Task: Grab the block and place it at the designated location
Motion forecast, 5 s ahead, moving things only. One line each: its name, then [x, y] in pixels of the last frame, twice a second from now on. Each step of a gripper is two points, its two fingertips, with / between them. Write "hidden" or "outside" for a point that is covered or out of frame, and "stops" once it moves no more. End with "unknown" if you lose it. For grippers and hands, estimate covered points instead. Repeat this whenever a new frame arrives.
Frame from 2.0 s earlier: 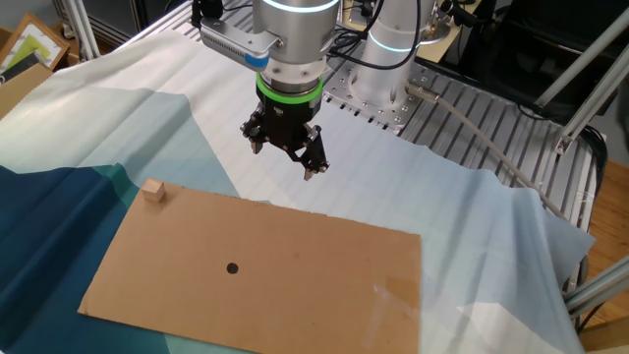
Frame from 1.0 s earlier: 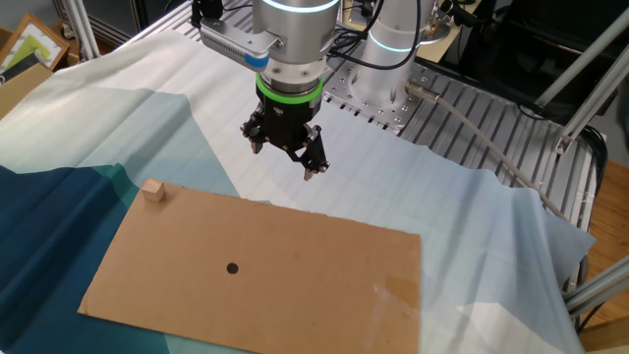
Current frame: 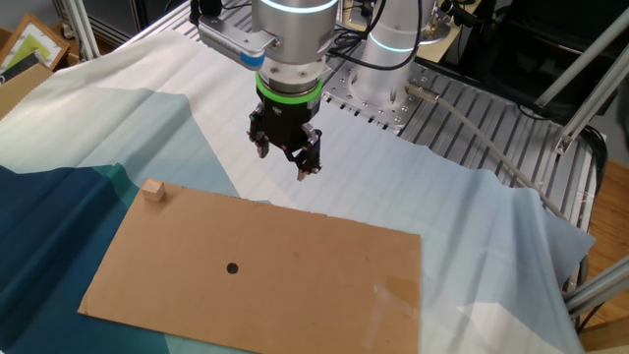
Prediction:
gripper: [283, 177]/[281, 176] [283, 175]/[283, 175] [281, 177]/[281, 177] [257, 186]/[257, 186] [228, 183]/[228, 183] [199, 175]/[199, 175] stops

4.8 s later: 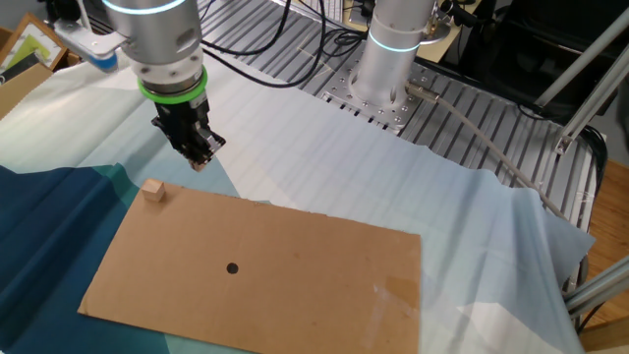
gripper: [197, 173]/[197, 173] [198, 171]/[198, 171] [197, 172]/[197, 172] [190, 171]/[190, 171] [156, 162]/[156, 162] [130, 151]/[130, 151] [126, 151]/[126, 151] [126, 154]/[126, 154] [132, 159]/[132, 159] [137, 172]/[137, 172] [140, 178]/[140, 178]

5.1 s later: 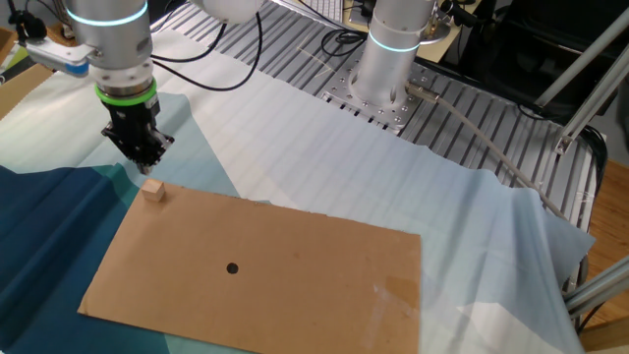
gripper: [140, 178]/[140, 178] [138, 179]/[138, 179] [139, 178]/[139, 178] [140, 178]/[140, 178] [143, 186]/[143, 186] [143, 193]/[143, 193] [144, 193]/[140, 191] [152, 196]/[133, 190] [153, 196]/[134, 190] [154, 199]/[135, 192] [152, 201]/[133, 195]

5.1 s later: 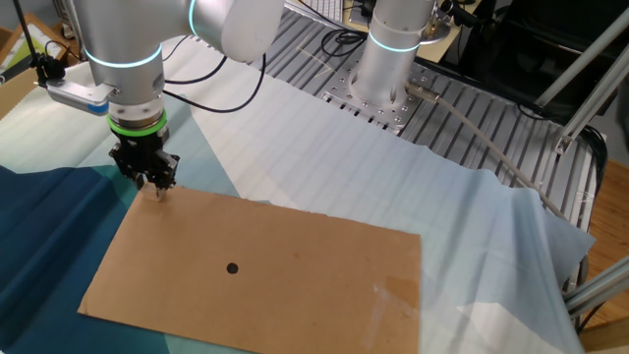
small wooden block: [152, 190] [151, 190] [151, 186] [153, 175] [154, 171] [155, 171] [156, 171] [156, 170] [158, 167] [165, 174] [169, 177]
gripper: [152, 201]/[133, 195] [148, 200]/[136, 196] [150, 193]/[137, 189] [153, 180]/[141, 175] [153, 180]/[141, 175] [154, 179]/[142, 174] [153, 181]/[142, 175] [152, 181]/[142, 175] [154, 175]/[144, 168] [166, 184]/[156, 176] [165, 185]/[156, 177]

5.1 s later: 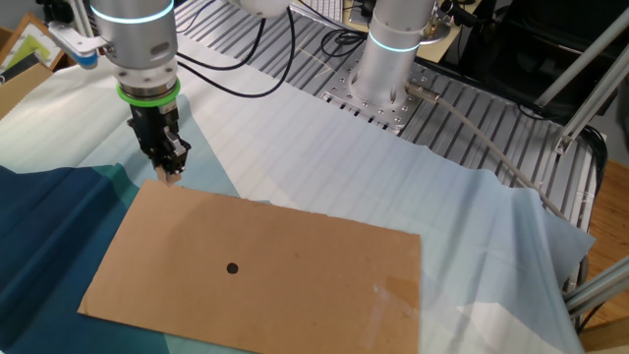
small wooden block: [169, 177] [169, 177] [169, 177] [169, 178] [169, 179] [175, 189] [178, 199] [180, 213] [181, 219] stops
gripper: [167, 183]/[158, 175] [166, 183]/[158, 175] [164, 185]/[158, 176] [165, 185]/[159, 175] [167, 186]/[161, 176] [172, 203]/[168, 192] [175, 222]/[170, 210] [178, 229]/[173, 217] [177, 230]/[171, 218] stops

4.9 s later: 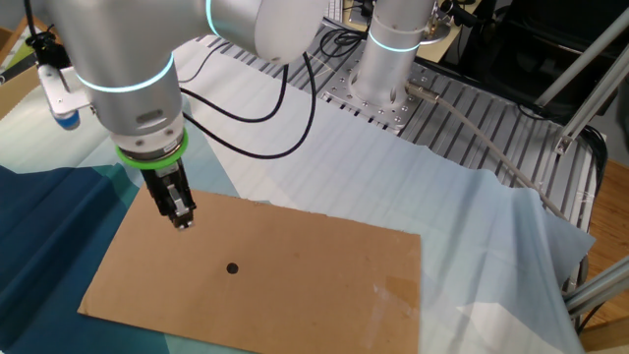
small wooden block: [183, 219] [183, 221] [186, 228] [188, 234] [197, 255] [203, 255] [207, 251] stops
gripper: [177, 232]/[169, 221] [180, 230]/[168, 222] [182, 229]/[169, 222] [187, 241]/[175, 233] [195, 271]/[183, 262] [206, 266]/[193, 257] [210, 263]/[197, 254] stops

